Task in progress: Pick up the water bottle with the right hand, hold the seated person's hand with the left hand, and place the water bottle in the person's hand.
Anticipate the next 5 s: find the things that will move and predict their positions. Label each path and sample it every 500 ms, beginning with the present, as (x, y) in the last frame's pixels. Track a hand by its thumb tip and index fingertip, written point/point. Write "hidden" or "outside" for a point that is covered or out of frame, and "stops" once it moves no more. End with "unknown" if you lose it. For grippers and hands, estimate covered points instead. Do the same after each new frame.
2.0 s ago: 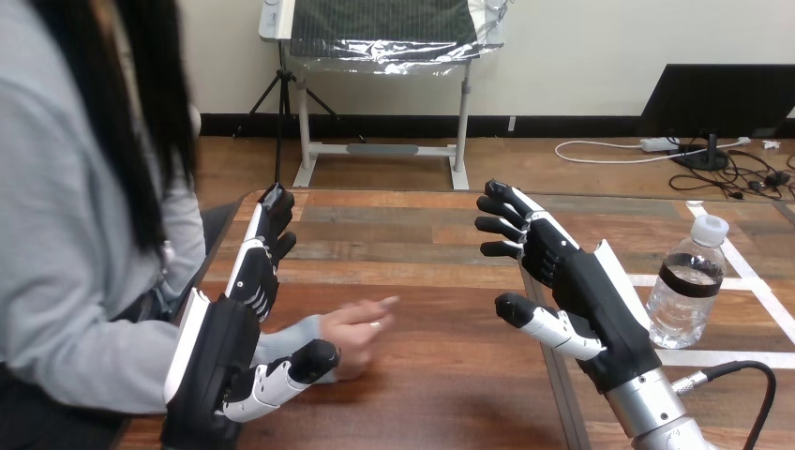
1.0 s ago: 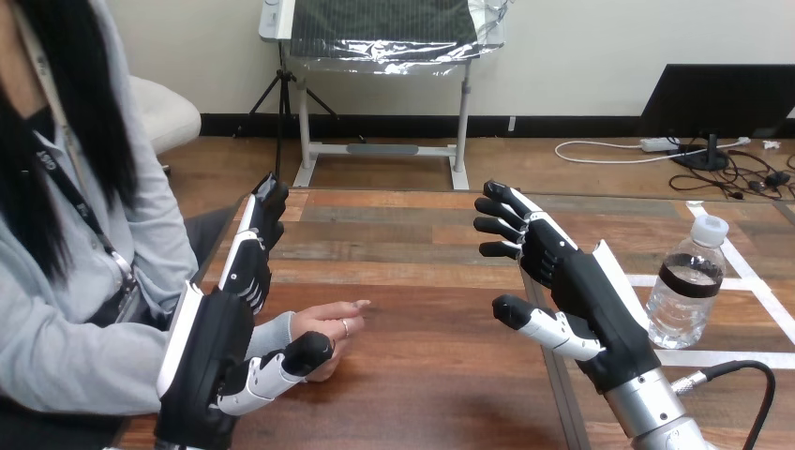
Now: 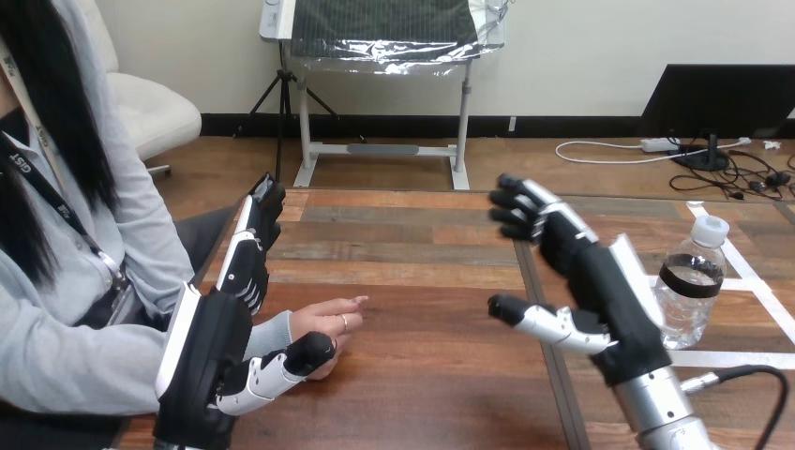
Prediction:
left robot hand: (328, 343)/(270, 177) (332, 343)/(273, 177) (333, 343)/(275, 177) (336, 343)/(280, 178) (340, 345)/(285, 180) (341, 346)/(286, 181) (340, 348)/(284, 182) (341, 353)/(281, 187) stops
right robot hand: (491, 303)/(499, 180) (520, 259)/(549, 147) (578, 196)/(617, 90) (629, 133)/(691, 28) (663, 93)/(740, 0) (678, 92)/(759, 11) (676, 110)/(764, 39) (674, 130)/(768, 64) (671, 158)/(765, 98) (662, 181)/(751, 127) (647, 195)/(731, 146)

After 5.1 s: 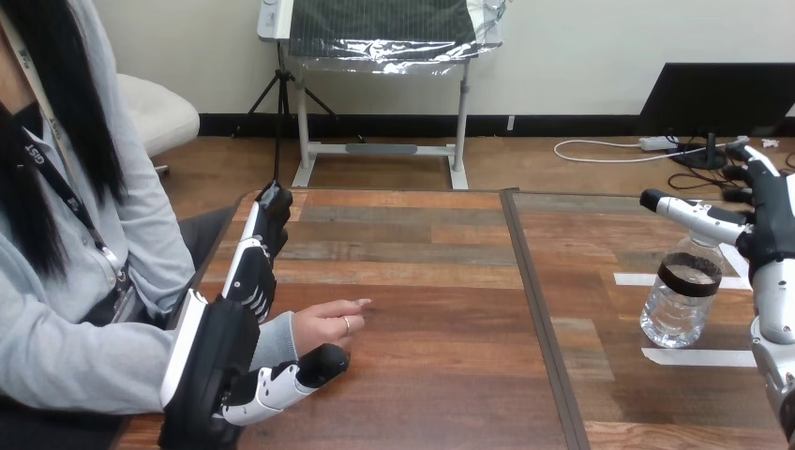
clear water bottle: (686, 285) (686, 285) (686, 285) (686, 285) (684, 285) (680, 285) (674, 286) stops
left robot hand: (342, 356)/(277, 184) (338, 356)/(270, 179) (335, 356)/(265, 179) (332, 357)/(260, 178) (328, 360)/(253, 176) (322, 364)/(244, 173) (318, 368)/(238, 173) (315, 372)/(234, 174) (312, 374)/(231, 175) (306, 373)/(221, 172) (302, 370)/(214, 173)
right robot hand: (643, 198)/(727, 149) (640, 206)/(720, 157) (631, 229)/(709, 181) (623, 251)/(697, 205) (616, 265)/(688, 221) (613, 267)/(685, 222) (609, 271)/(675, 227) (607, 276)/(662, 235) (607, 277)/(651, 245) (615, 274)/(653, 255) (614, 269)/(651, 255)

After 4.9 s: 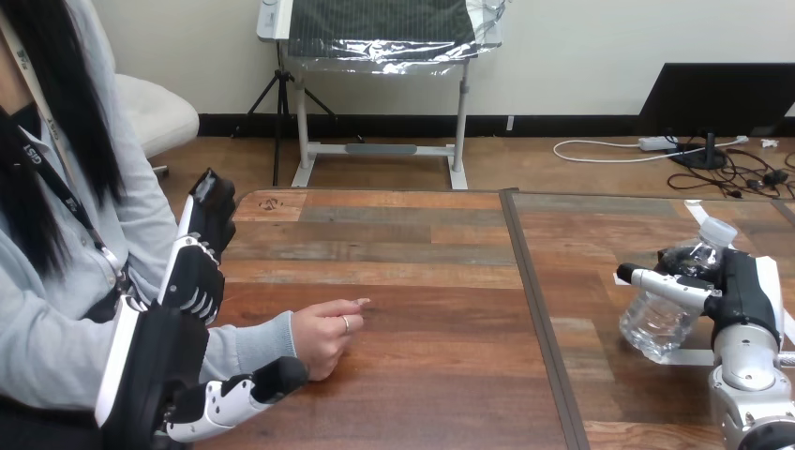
clear water bottle: (676, 292) (653, 280) (631, 267) (609, 255) (582, 248) (562, 239) (554, 223) (552, 206) (550, 195) (548, 180) (548, 157)
left robot hand: (301, 369)/(211, 170) (310, 374)/(227, 183) (319, 379)/(243, 195) (328, 384)/(260, 208) (300, 395)/(258, 226) (276, 404)/(257, 248) (259, 410)/(260, 270) (256, 412)/(265, 289) (263, 413)/(268, 311) (266, 414)/(272, 326) (265, 411)/(275, 331)
right robot hand: (619, 271)/(656, 257) (597, 261)/(632, 246) (576, 251)/(609, 234) (554, 241)/(585, 223) (528, 236)/(557, 214) (509, 228)/(536, 205) (501, 214)/(525, 189) (498, 199)/(522, 172) (493, 190)/(518, 160) (491, 179)/(513, 144) (488, 158)/(512, 121)
human hand with ring: (369, 301)/(360, 321) (369, 301)/(361, 321) (370, 301)/(361, 321) (370, 301)/(361, 321) (372, 301)/(363, 321) (374, 301)/(365, 321) (375, 302)/(366, 322) (374, 309)/(357, 319) (373, 319)/(338, 310) stops

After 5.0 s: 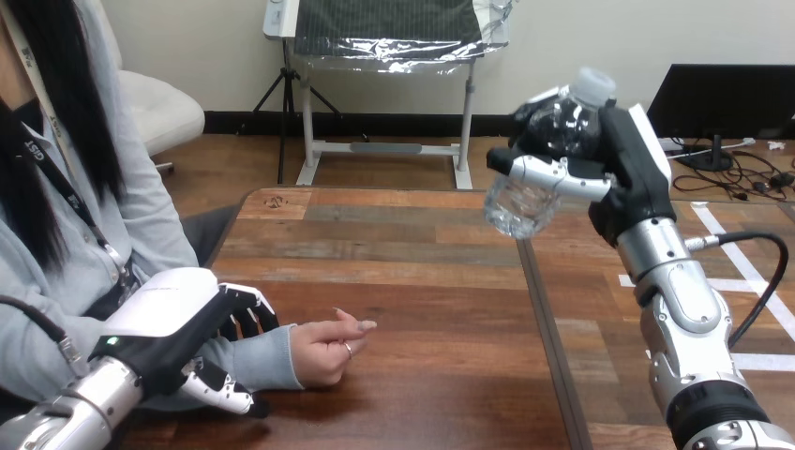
clear water bottle: (548, 157) (546, 145) (538, 148) (524, 160) (509, 172) (503, 178) (504, 178) (509, 177) (513, 174) (519, 169) (525, 164)
left robot hand: (265, 411)/(275, 331) (267, 407)/(273, 338) (272, 403)/(272, 343) (280, 395)/(277, 339) (287, 387)/(282, 334) (292, 383)/(293, 320) (290, 398)/(296, 313) (286, 411)/(291, 307) (278, 420)/(282, 298) (272, 425)/(277, 313) (265, 431)/(273, 329)
right robot hand: (488, 158)/(512, 121) (485, 149)/(508, 108) (478, 153)/(498, 111) (465, 165)/(483, 123) (452, 177)/(468, 135) (448, 184)/(462, 143) (448, 184)/(463, 143) (453, 181)/(467, 141) (457, 180)/(471, 138) (464, 176)/(479, 133) (470, 172)/(487, 129)
human hand with ring: (375, 324)/(338, 311) (379, 335)/(338, 316) (381, 340)/(340, 319) (382, 334)/(343, 316) (383, 327)/(345, 312) (379, 327)/(343, 312) (378, 328)/(343, 312) (381, 332)/(345, 313) stops

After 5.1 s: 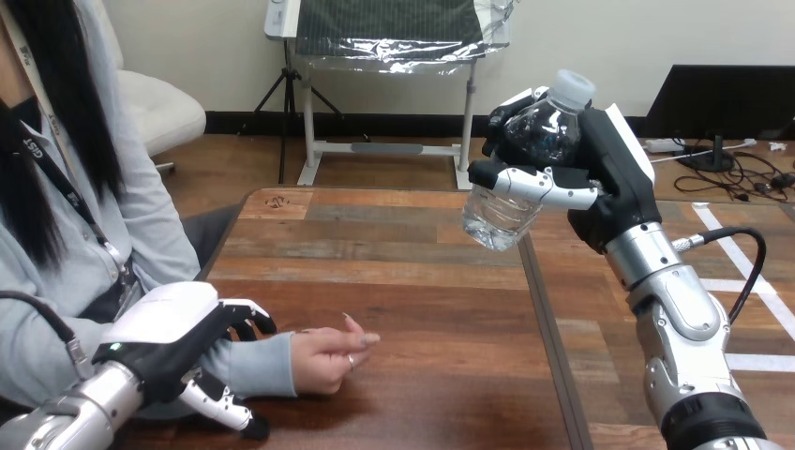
clear water bottle: (525, 163) (529, 166) (533, 169) (534, 169) (532, 168) (523, 176) (508, 190) (492, 208) (471, 219) (441, 233) (415, 245)
left robot hand: (265, 431)/(272, 331) (266, 426)/(270, 337) (266, 418)/(262, 342) (267, 415)/(259, 345) (270, 417)/(260, 346) (272, 421)/(269, 346) (277, 417)/(277, 341) (283, 409)/(285, 335) (297, 391)/(298, 315) (314, 367)/(316, 290) (320, 362)/(326, 285)
right robot hand: (471, 172)/(488, 128) (473, 176)/(489, 133) (478, 177)/(493, 135) (479, 177)/(494, 135) (478, 177)/(492, 133) (468, 185)/(482, 140) (455, 200)/(467, 155) (440, 216)/(451, 174) (420, 230)/(430, 187) (388, 250)/(397, 203) (360, 269)/(368, 214)
human hand with ring: (379, 337)/(345, 315) (380, 334)/(349, 317) (378, 344)/(351, 330) (377, 352)/(355, 342) (378, 357)/(364, 354) (384, 345)/(393, 386) (387, 331)/(413, 392) (390, 317)/(429, 389) (401, 295)/(448, 373) (416, 280)/(467, 354) (416, 287)/(464, 365)

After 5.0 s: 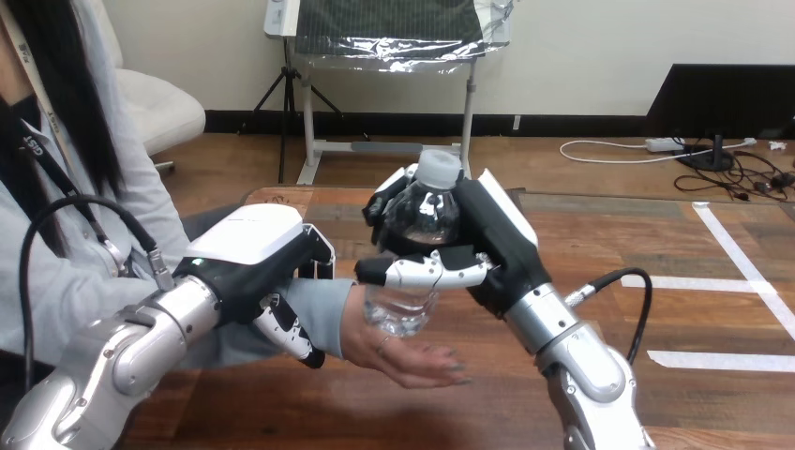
clear water bottle: (414, 246) (410, 255) (413, 261) (413, 265) (413, 266) (419, 268) (431, 269) (462, 255) (488, 232) (484, 222) (477, 229)
left robot hand: (320, 362)/(327, 285) (322, 362)/(330, 285) (325, 361)/(334, 284) (327, 361)/(336, 284) (326, 362)/(336, 285) (324, 368)/(333, 289) (318, 374)/(326, 294) (314, 362)/(319, 281) (316, 356)/(319, 273) stops
right robot hand: (358, 270)/(366, 215) (350, 283)/(359, 224) (355, 290)/(363, 228) (356, 294)/(363, 231) (357, 296)/(363, 233) (365, 296)/(368, 235) (380, 292)/(381, 236) (414, 273)/(416, 221) (438, 248)/(443, 198) (434, 240)/(438, 187) (426, 247)/(432, 193)
human hand with ring: (416, 287)/(463, 365) (415, 296)/(451, 344) (416, 299)/(453, 343) (416, 301)/(453, 342) (416, 302)/(453, 344) (419, 306)/(455, 359) (420, 305)/(464, 392) (423, 282)/(474, 366) (424, 263)/(484, 345) (425, 259)/(484, 343) (424, 251)/(482, 331)

